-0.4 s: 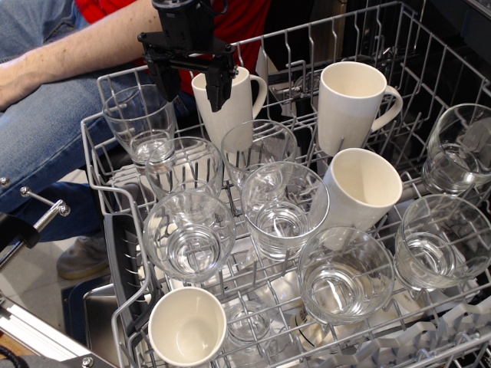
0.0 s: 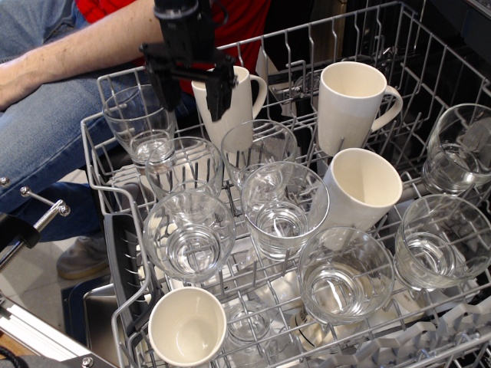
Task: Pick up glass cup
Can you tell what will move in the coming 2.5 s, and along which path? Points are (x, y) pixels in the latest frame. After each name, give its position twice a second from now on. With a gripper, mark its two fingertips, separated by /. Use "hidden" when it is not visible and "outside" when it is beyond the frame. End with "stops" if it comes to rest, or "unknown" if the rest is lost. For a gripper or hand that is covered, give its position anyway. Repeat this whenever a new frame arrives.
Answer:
clear glass cup: (186, 178) (186, 178) (186, 178) (185, 178) (178, 174) (172, 171)
black robot gripper: (170, 110)/(216, 120) (182, 146)/(223, 159) (182, 171)/(220, 187) (186, 189)/(214, 200) (192, 191)/(210, 197) (196, 189)/(207, 193)

